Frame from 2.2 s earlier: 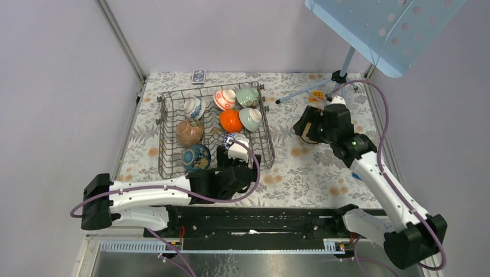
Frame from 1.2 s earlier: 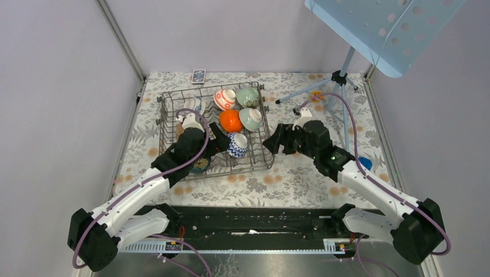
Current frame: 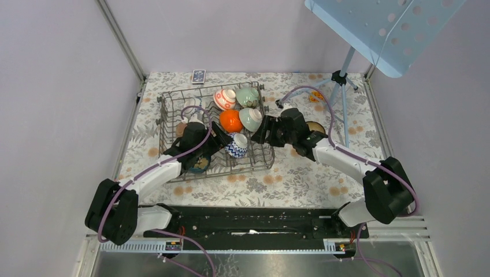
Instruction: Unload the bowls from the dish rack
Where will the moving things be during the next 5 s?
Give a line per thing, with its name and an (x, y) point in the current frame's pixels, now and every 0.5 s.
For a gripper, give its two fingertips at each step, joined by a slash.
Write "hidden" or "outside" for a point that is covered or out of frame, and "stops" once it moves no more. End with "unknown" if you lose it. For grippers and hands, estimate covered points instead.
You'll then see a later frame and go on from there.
robot's left gripper: (221, 147)/(232, 139) (226, 146)/(233, 140) (226, 145)/(233, 140) (226, 144)/(233, 140) (230, 141)/(235, 137) (233, 141)/(236, 139) (235, 141)/(237, 140) (234, 145)/(238, 141) (234, 144)/(237, 142) (235, 142)/(237, 141) (237, 140)/(238, 138)
robot's right gripper: (252, 138)/(264, 140) (244, 131)/(255, 134) (241, 130)/(251, 133) (240, 135)/(248, 138) stops

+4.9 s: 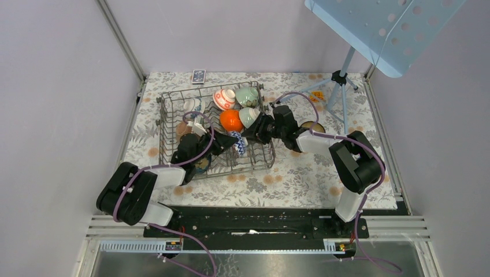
blue zigzag bowl with red patterned interior: (238, 143) (240, 146) (240, 145) (239, 140) (235, 126) (243, 135) (247, 159) (251, 182) (251, 195) (253, 201) (254, 207)
robot's left gripper: (237, 140)/(238, 138) (238, 140)/(239, 140) (239, 139)/(239, 139) (237, 136)/(237, 136) (232, 123)/(232, 123) (251, 148)/(251, 148) (258, 184)/(258, 184) (248, 199)/(248, 199) (244, 208)/(244, 208) (246, 216)/(246, 216) (246, 220)/(246, 220)
robot's right gripper: (242, 135)/(246, 138) (242, 136)/(246, 139) (241, 135)/(250, 141) (245, 127)/(256, 132) (275, 126)/(289, 124) (289, 146)/(304, 140) (291, 151)/(307, 146) (289, 155)/(304, 150) (269, 166)/(283, 156) (259, 185)/(269, 174) (257, 193)/(266, 183)

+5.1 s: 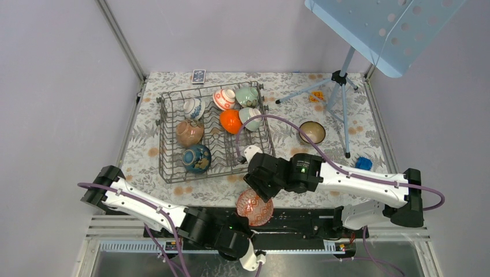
blue zigzag bowl with red patterned interior: (254, 207) (255, 208) (256, 205) (266, 183) (275, 164) (274, 162) (272, 161) (271, 161) (266, 159) (235, 132) (212, 127)
robot's left gripper: (247, 220)/(247, 220) (247, 222)/(247, 222) (255, 213)/(244, 233) (248, 187)/(255, 213) (239, 146)/(262, 146) (250, 161)/(265, 159) (256, 162)/(262, 161) (257, 160)/(258, 160) (255, 159)/(255, 159) (220, 135)/(221, 135) (199, 135)/(199, 135)
robot's right gripper: (258, 194)/(267, 185) (261, 195)/(264, 191) (265, 194)/(265, 194) (285, 164)/(285, 164) (291, 162)/(291, 162) (289, 162)/(289, 162) (288, 161)/(288, 161) (287, 161)/(287, 161) (275, 159)/(292, 160) (276, 138)/(294, 140) (267, 141)/(280, 142)

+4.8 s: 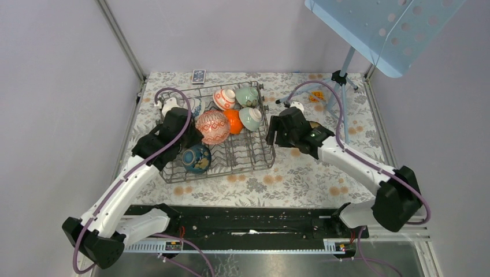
blue zigzag bowl with red patterned interior: (212, 127) (212, 128) (212, 126) (212, 121) (199, 108) (181, 106) (165, 108) (150, 110) (152, 116) stops
orange bowl with white interior: (231, 121) (231, 121) (232, 121) (237, 125) (242, 128) stops
wire dish rack: (216, 130) (216, 130) (216, 131) (221, 134) (226, 138) stops
white bowl with blue flowers: (194, 108) (194, 108) (194, 108) (200, 110) (205, 113) stops
dark blue bowl: (197, 158) (197, 158) (197, 158) (201, 161) (205, 165) stops
white bowl with red pattern: (224, 99) (224, 99) (224, 99) (230, 102) (237, 105) stops
green bowl: (247, 96) (247, 96) (247, 96) (253, 99) (260, 104) stops
pale celadon bowl: (250, 119) (250, 119) (250, 119) (256, 122) (262, 127) stops
robot's left gripper: (200, 133)/(201, 133) (199, 134)/(199, 134) (199, 133)/(199, 133) (200, 127)/(200, 127) (189, 117)/(189, 117) (151, 99)/(151, 98) (138, 108)/(138, 108) (146, 122)/(146, 122) (148, 127)/(148, 127) (147, 129)/(148, 127) (139, 125)/(146, 106)
robot's right gripper: (267, 139)/(283, 140) (267, 140)/(276, 141) (271, 141)/(272, 141) (276, 144)/(276, 144) (280, 153)/(285, 152) (273, 150)/(292, 148) stops

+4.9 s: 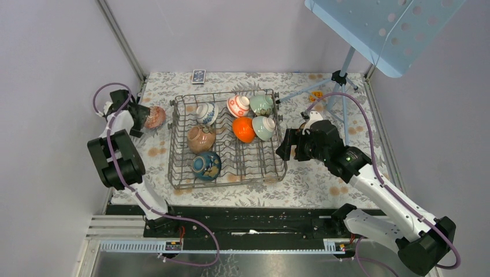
robot's left gripper: (142, 132)/(148, 115) (176, 94)/(192, 80) (209, 141)/(227, 136) (227, 141)/(241, 132) (227, 132)/(238, 124) (229, 135)/(239, 127) (234, 133)/(240, 128) (235, 133)/(239, 129) (237, 132)/(240, 129) (237, 132)/(240, 128) (233, 129)/(238, 124)
robot's right gripper: (277, 151)/(294, 150) (272, 137)/(289, 135) (261, 137)/(276, 137) (260, 137)/(274, 138) (256, 127)/(268, 128) (248, 115)/(256, 116) (247, 120)/(255, 121) (247, 123)/(253, 124) (245, 123)/(250, 124) stops

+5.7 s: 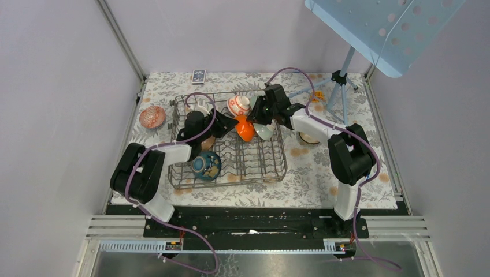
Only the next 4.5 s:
orange bowl with white interior: (244, 128) (244, 128) (245, 127) (244, 127) (245, 129) (246, 128) (242, 126) (243, 130) (247, 150) (256, 168)
robot's left gripper: (235, 125)/(239, 121) (238, 125)/(240, 123) (241, 125)/(242, 124) (240, 127)/(241, 126) (243, 126)/(243, 126) (243, 124)/(243, 124) (240, 121)/(240, 121) (240, 130)/(240, 130) (249, 164)/(249, 164) (258, 188)/(258, 188)
robot's right gripper: (247, 120)/(250, 121) (247, 120)/(250, 121) (248, 119)/(251, 120) (246, 119)/(250, 121) (242, 120)/(252, 123) (242, 116)/(256, 121) (258, 103)/(277, 107) (278, 130)/(295, 129) (285, 141)/(304, 139) (283, 141)/(300, 137)

